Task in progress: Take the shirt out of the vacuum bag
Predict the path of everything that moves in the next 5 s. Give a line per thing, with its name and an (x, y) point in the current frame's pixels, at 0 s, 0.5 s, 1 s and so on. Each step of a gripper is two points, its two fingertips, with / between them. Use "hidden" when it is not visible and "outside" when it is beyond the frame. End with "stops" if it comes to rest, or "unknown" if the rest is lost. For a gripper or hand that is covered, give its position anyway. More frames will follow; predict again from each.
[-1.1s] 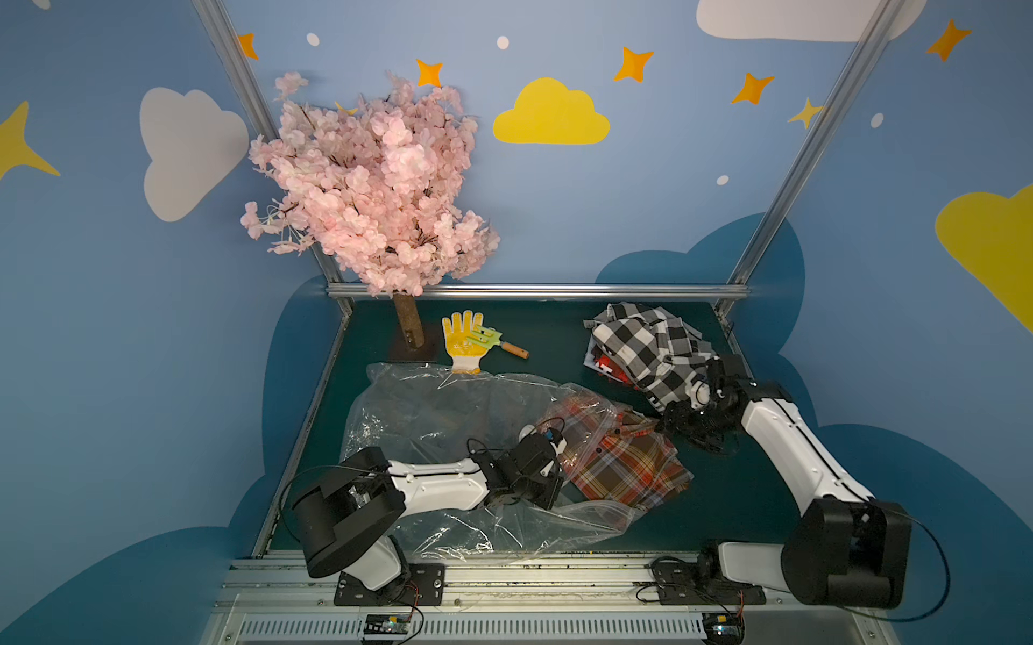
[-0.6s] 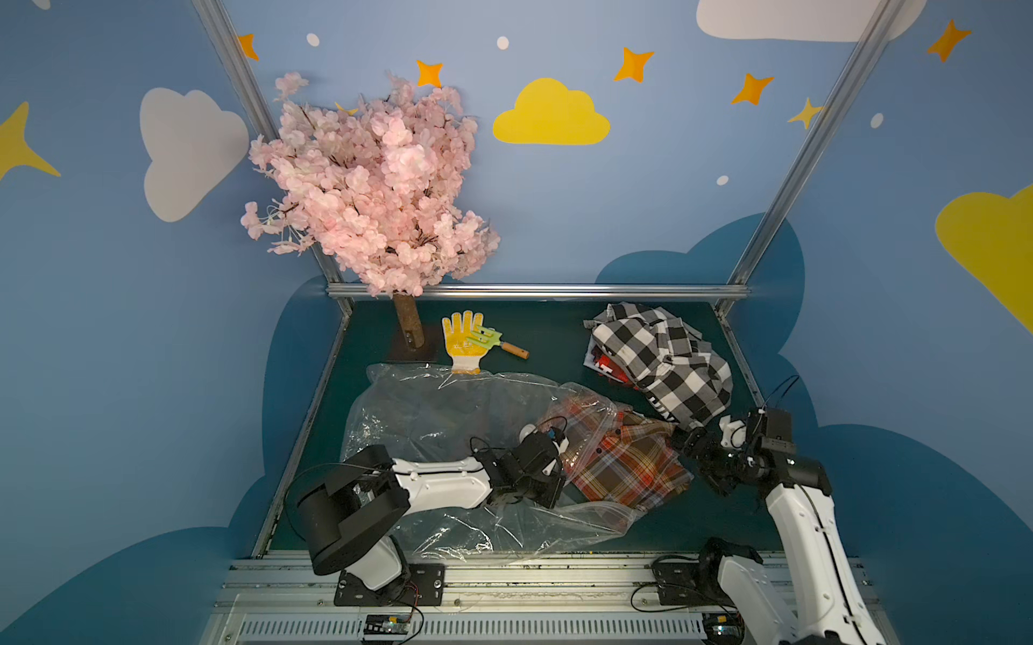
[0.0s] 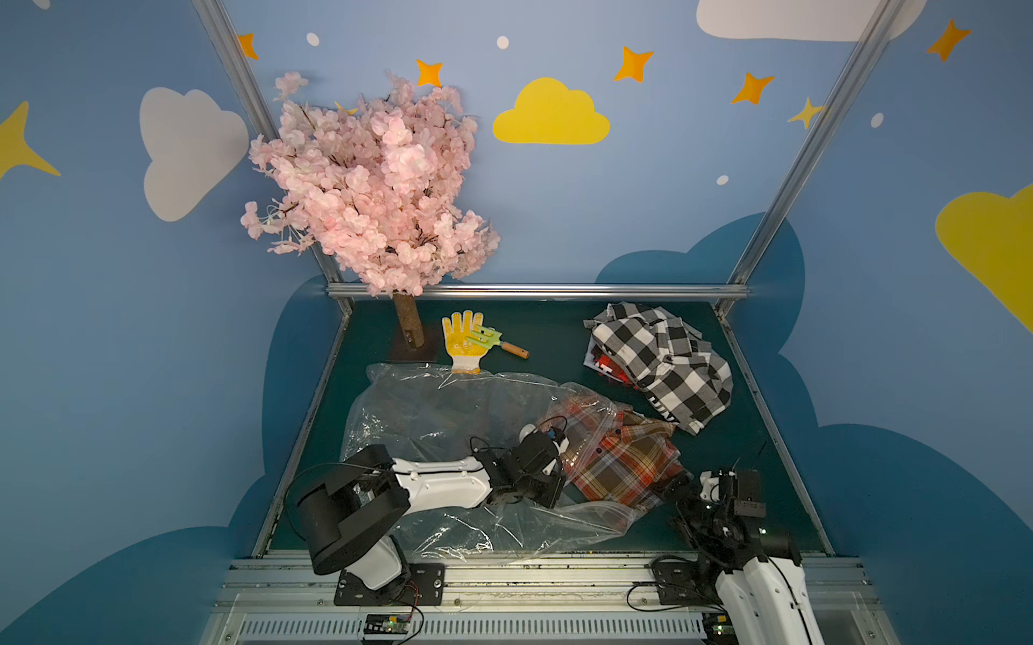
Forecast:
orange plaid shirt: (615, 450) (613, 450) (613, 450) (631, 449) (650, 448) (639, 364) (636, 313) (644, 342) (655, 353) (657, 364) (659, 368)
right gripper: (663, 482)/(671, 493) (653, 476)/(663, 488) (655, 480)/(663, 487) (666, 449)/(672, 456) (678, 413)/(683, 421) (668, 320)/(672, 328) (667, 267)/(672, 274) (696, 314)/(699, 321) (713, 347)/(717, 353) (710, 353)/(721, 385) (727, 357)/(742, 387)

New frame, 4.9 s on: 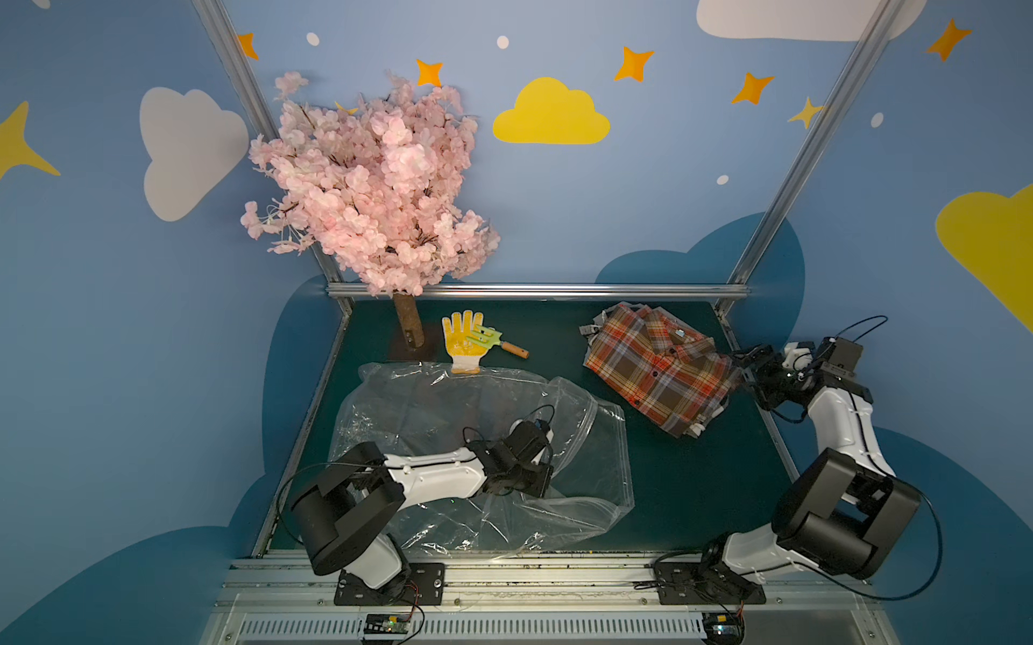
orange plaid shirt: (660, 368) (654, 368) (654, 360) (650, 352) stops
clear vacuum bag: (475, 458) (468, 455) (459, 452) (455, 451) stops
black and white checked shirt: (662, 366) (657, 366) (653, 359) (649, 353) stops
left gripper: (549, 471)/(542, 490) (544, 463)/(537, 482) (535, 459)/(528, 479) (534, 454)/(528, 473) (540, 448)/(533, 466) (557, 435)/(552, 455) (496, 413)/(489, 447) (434, 419)/(439, 439) (431, 407)/(437, 429) (428, 394)/(434, 420) (426, 387)/(433, 414)
right gripper: (733, 355)/(747, 385) (704, 364)/(720, 392) (677, 372)/(693, 402) (665, 366)/(681, 393) (662, 348)/(678, 371) (668, 355)/(688, 377) (663, 403)/(675, 421) (659, 413)/(657, 432) (660, 406)/(658, 425) (662, 399)/(659, 419) (663, 395)/(660, 414)

